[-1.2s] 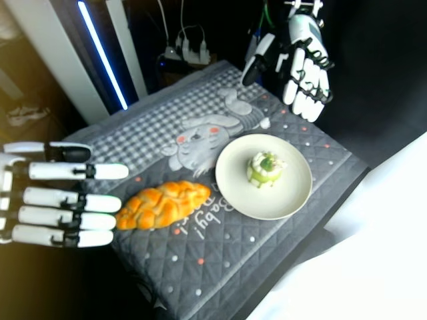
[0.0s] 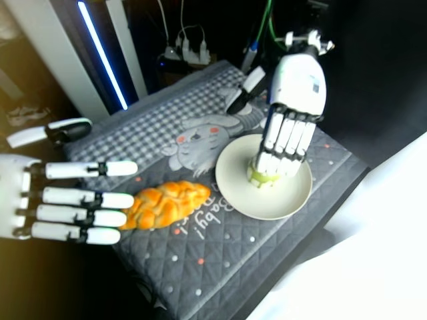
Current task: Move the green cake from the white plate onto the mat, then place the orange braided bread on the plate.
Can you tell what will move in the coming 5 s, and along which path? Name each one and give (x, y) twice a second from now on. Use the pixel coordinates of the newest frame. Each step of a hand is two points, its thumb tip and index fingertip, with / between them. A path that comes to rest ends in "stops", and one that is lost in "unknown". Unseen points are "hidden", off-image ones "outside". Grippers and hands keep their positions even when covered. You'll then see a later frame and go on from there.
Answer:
green cake: (265, 169) (265, 169) (265, 169) (265, 167) (266, 153) (245, 121) (224, 113) (212, 115) (209, 120) stops
white plate: (264, 177) (264, 177) (264, 177) (263, 176) (263, 174) (263, 174) (264, 176) (267, 179) (271, 183) stops
left robot hand: (90, 126)/(135, 168) (92, 126)/(138, 167) (94, 126)/(140, 163) (94, 125)/(141, 163) (95, 125)/(143, 166) (96, 125)/(143, 169) (97, 131)/(141, 175) (104, 136)/(151, 180) (130, 136)/(194, 174) (135, 149)/(196, 188) (137, 155)/(195, 198)
right robot hand: (229, 112)/(261, 172) (239, 126)/(266, 182) (246, 137)/(276, 190) (247, 146)/(271, 187) (255, 144)/(273, 168) (236, 113)/(249, 136) (218, 102)/(221, 129) (207, 95)/(204, 131) (200, 73)/(205, 123) (212, 69)/(227, 108) (231, 65)/(261, 88)

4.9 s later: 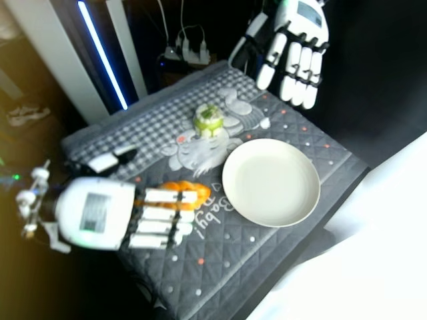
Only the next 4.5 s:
orange braided bread: (162, 205) (160, 203) (166, 195) (184, 179) (205, 173) (228, 182) (243, 186) (254, 190) (272, 189) (272, 189)
left robot hand: (136, 151)/(196, 197) (143, 174)/(189, 203) (155, 181)/(193, 199) (175, 163)/(212, 180) (196, 159)/(235, 177) (217, 168)/(259, 189) (232, 171)/(273, 191) (242, 172)/(283, 191) (239, 147)/(313, 161) (230, 107)/(289, 111)
right robot hand: (231, 65)/(261, 88) (230, 65)/(259, 89) (229, 66)/(256, 90) (228, 67)/(252, 91) (228, 68)/(251, 91) (230, 68)/(256, 95) (229, 67)/(254, 96) (224, 64)/(248, 93) (220, 59)/(248, 93) (223, 57)/(259, 94)

